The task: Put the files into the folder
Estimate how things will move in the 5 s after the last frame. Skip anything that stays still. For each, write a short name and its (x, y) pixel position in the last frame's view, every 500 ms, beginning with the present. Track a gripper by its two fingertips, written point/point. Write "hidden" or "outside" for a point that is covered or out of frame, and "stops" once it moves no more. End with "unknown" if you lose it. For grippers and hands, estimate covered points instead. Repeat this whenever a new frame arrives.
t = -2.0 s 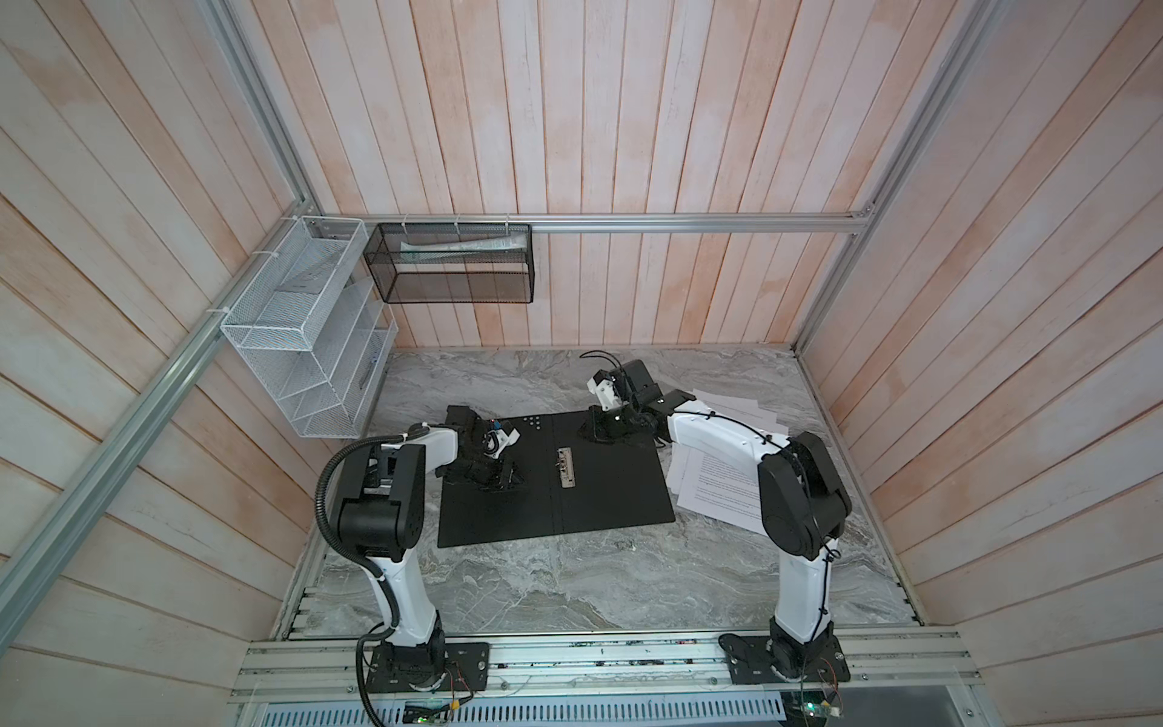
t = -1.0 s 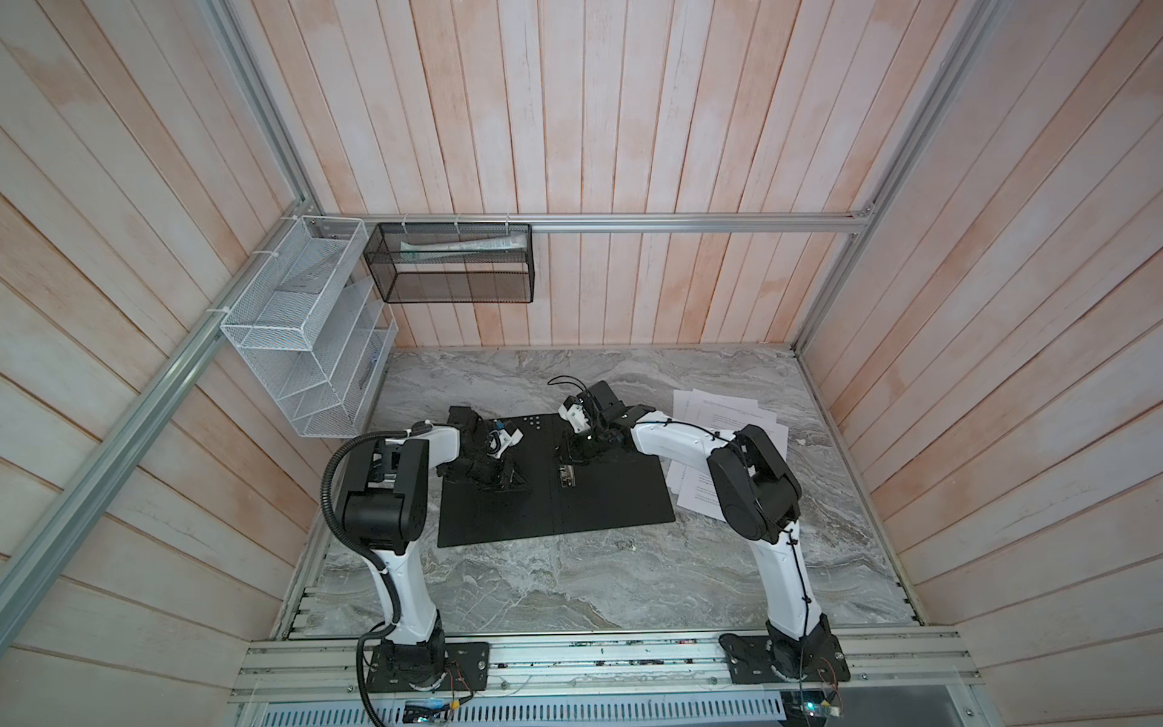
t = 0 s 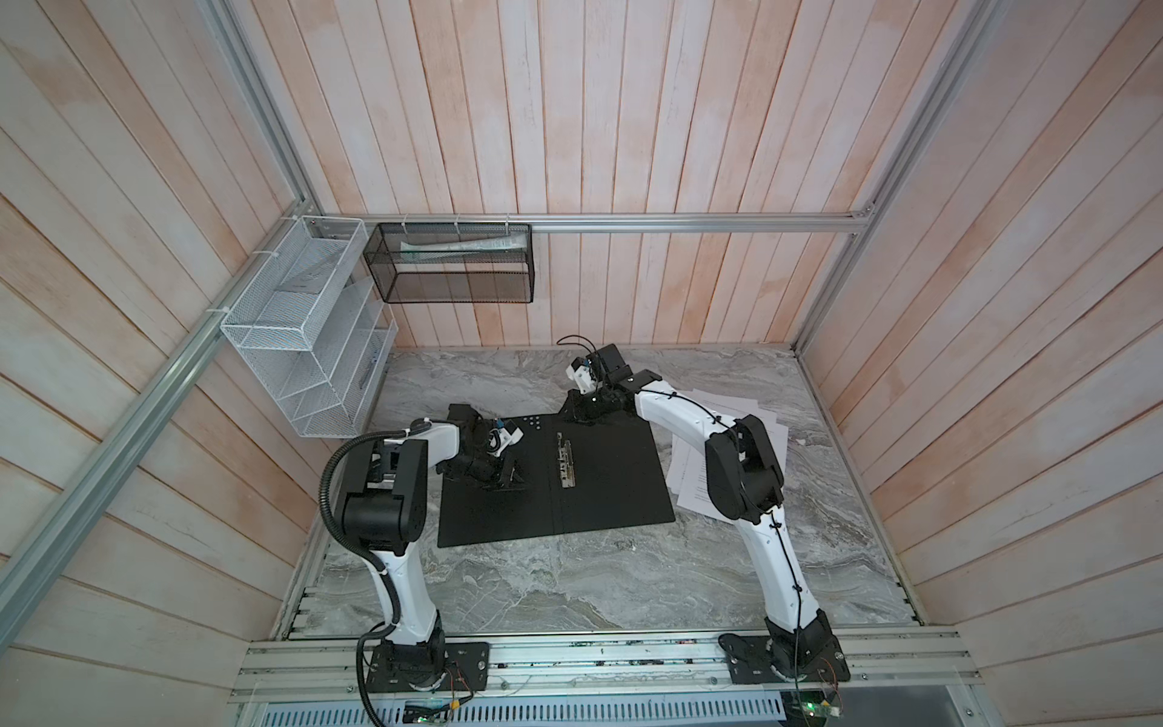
robot's left gripper: (526, 486)/(532, 484) (541, 449)/(555, 452) (604, 417)/(632, 422) (645, 417)/(674, 419) (651, 440)/(678, 440) (663, 437)/(692, 438) (661, 439)/(691, 437) (659, 441)/(688, 436) (662, 442)/(690, 436) stops
robot's right gripper: (557, 418)/(561, 418) (683, 413)/(694, 419) (765, 455)/(780, 471) (778, 475)/(793, 493) (785, 479)/(801, 498) (790, 481)/(806, 500) (769, 460)/(790, 481) (751, 454)/(771, 473) (761, 465)/(784, 486) (751, 461)/(774, 480) (739, 460)/(758, 479)

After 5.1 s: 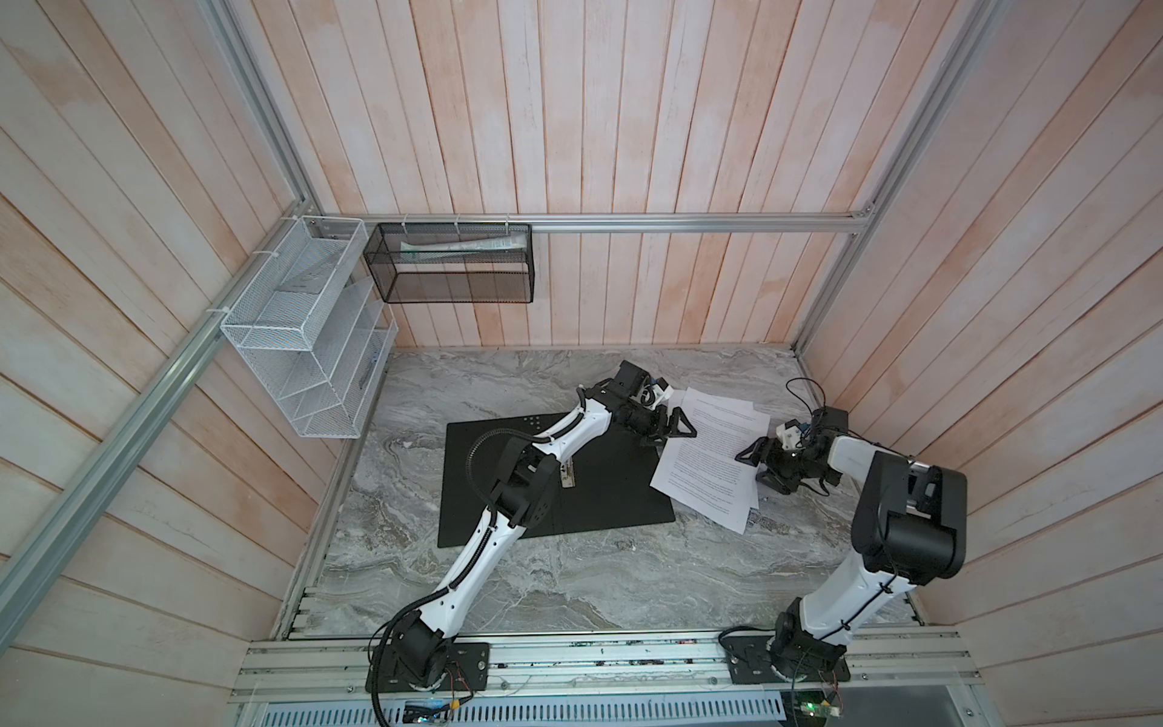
robot's left gripper: (668, 442)/(695, 434) (670, 444)/(696, 435) (682, 460)/(705, 446) (699, 446)/(720, 431) (683, 450)/(706, 437) (649, 389)/(677, 388) (641, 403)/(670, 409) (632, 419)/(663, 425) (632, 427)/(662, 434) (627, 447)/(657, 453) (626, 467)/(653, 470)
robot's right gripper: (737, 460)/(756, 479) (731, 466)/(747, 486) (738, 469)/(751, 491) (748, 469)/(761, 491) (745, 472)/(759, 493) (757, 466)/(774, 487) (772, 466)/(793, 488) (766, 477)/(788, 500) (758, 473)/(779, 495) (738, 465)/(757, 485) (733, 465)/(751, 485)

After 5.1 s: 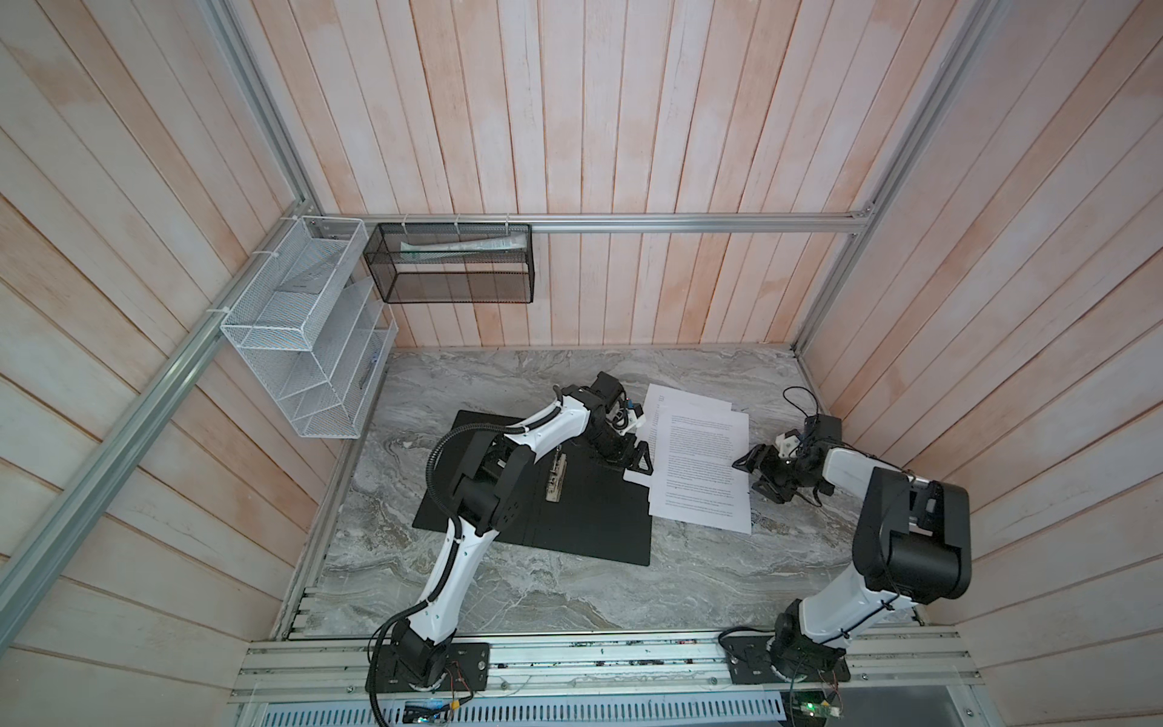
stack of white printed papers: (696, 458) (691, 457) (686, 456) (683, 456) (683, 456) (683, 456) (679, 456) (673, 458) (664, 465) stops
robot's left gripper: (623, 468)/(651, 472) (622, 453)/(651, 456) (631, 466)/(654, 464) (633, 470)/(653, 468) (632, 411)/(662, 420) (628, 422)/(657, 429) (633, 426)/(661, 429) (638, 433)/(665, 431) (643, 420)/(669, 415) (603, 425)/(634, 422) (516, 464)/(549, 456)
robot's right gripper: (735, 466)/(753, 486) (739, 457)/(757, 476) (719, 451)/(735, 469) (717, 453)/(732, 471) (726, 458)/(745, 476) (725, 460)/(745, 477) (707, 448)/(726, 464) (699, 447)/(717, 463) (695, 458)/(712, 474) (688, 462)/(708, 477) (708, 440)/(730, 455)

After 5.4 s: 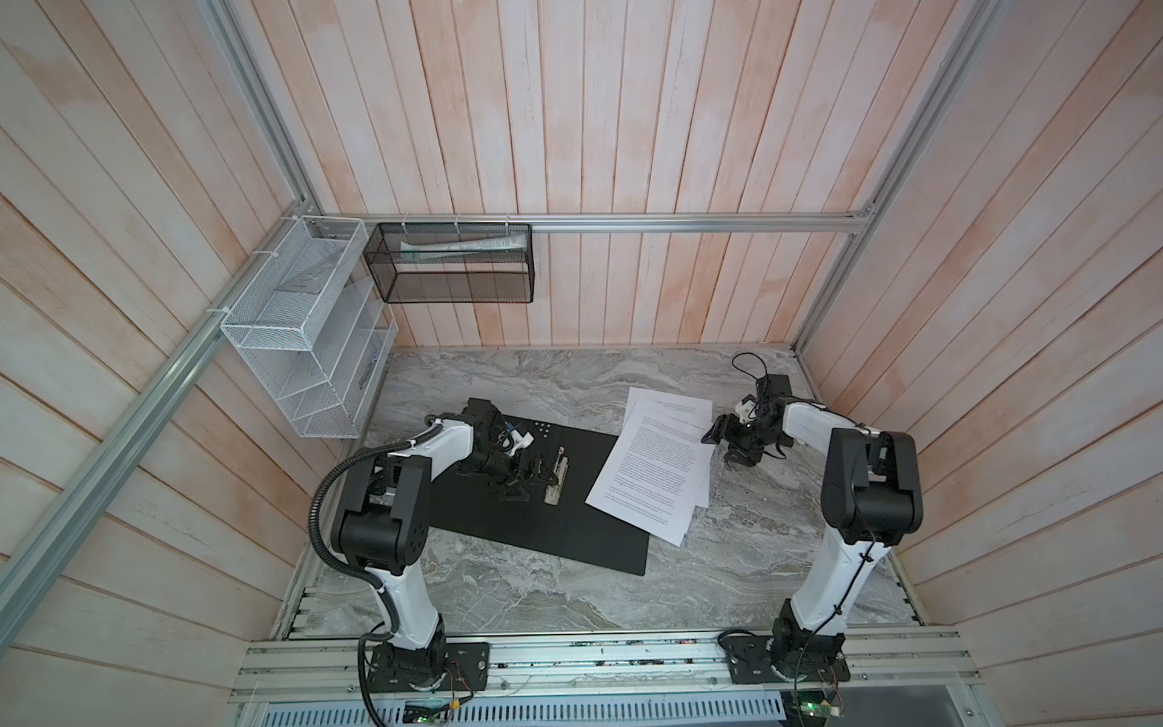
stack of white printed papers: (656, 465) (656, 465) (656, 465) (652, 465) (634, 460) (634, 460) (634, 460) (634, 460) (632, 458) (629, 462) (620, 468)
robot's left gripper: (530, 498)/(558, 483) (561, 516)/(581, 524) (555, 540)/(569, 567) (572, 536)/(586, 555) (588, 526)/(603, 541) (589, 476)/(606, 500) (606, 400)/(630, 410) (606, 401)/(634, 409) (606, 410)/(634, 416) (615, 416)/(635, 416) (604, 416)/(622, 411)
robot's right gripper: (703, 441)/(724, 456) (696, 434)/(718, 447) (688, 435)/(711, 445) (683, 435)/(705, 445) (673, 440)/(694, 450) (687, 431)/(710, 444) (690, 444)/(712, 459) (679, 446)/(700, 461) (668, 445)/(688, 460) (663, 443)/(682, 458) (654, 451)/(672, 465)

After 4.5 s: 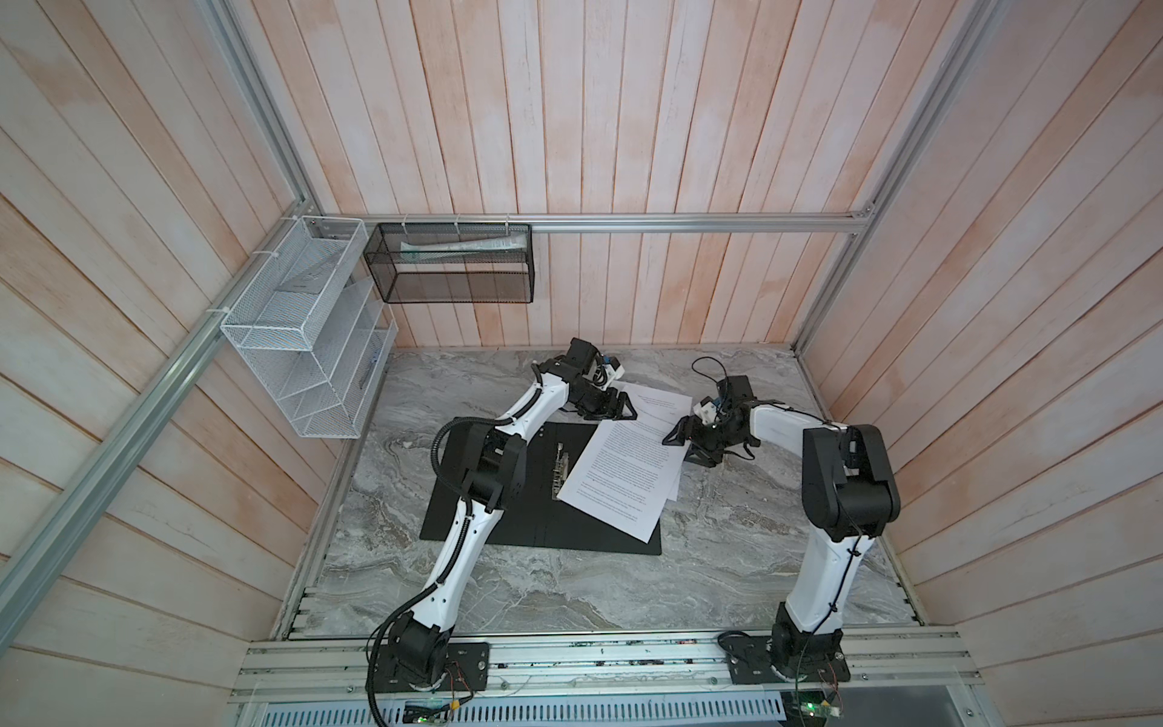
stack of white printed papers: (629, 462) (620, 468) (618, 472) (620, 473) (620, 473) (620, 473) (620, 473) (620, 475) (618, 479) stops
robot's left gripper: (615, 416)/(635, 416) (604, 416)/(622, 411) (590, 423)/(617, 418) (566, 421)/(592, 432) (543, 525)/(554, 548) (559, 550)/(574, 567) (581, 554)/(601, 564) (589, 560)/(610, 567) (591, 558)/(611, 565) stops
robot's right gripper: (663, 443)/(682, 458) (654, 451)/(672, 465) (661, 450)/(681, 462) (676, 393)/(693, 403) (659, 373)/(674, 379) (645, 377)/(660, 382) (631, 385)/(646, 389) (625, 392)/(639, 395) (617, 399)/(631, 401) (611, 406)/(625, 408) (604, 417)/(618, 418)

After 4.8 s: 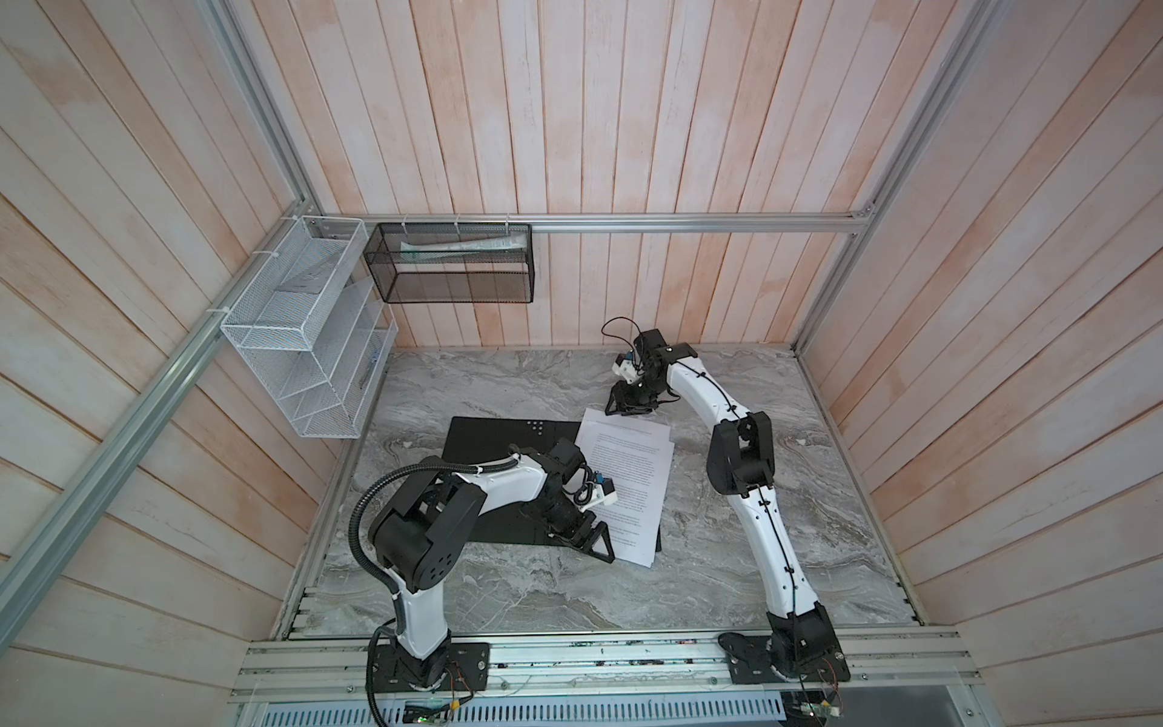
robot's left gripper: (590, 551)/(612, 560) (589, 550)/(612, 559) (588, 541)/(609, 552) (565, 480)/(589, 493) (536, 470)/(562, 472) (533, 467)/(558, 470) (532, 466)/(557, 470) (530, 473)/(556, 476) stops
robot's right gripper: (605, 413)/(620, 414) (603, 421)/(618, 421) (633, 380)/(655, 382) (661, 460)/(682, 470) (649, 459)/(668, 470) (645, 449)/(664, 459) (654, 438)/(673, 448) (648, 459)/(668, 469) (637, 446)/(656, 455) (631, 445)/(651, 453) (643, 459)/(665, 467)

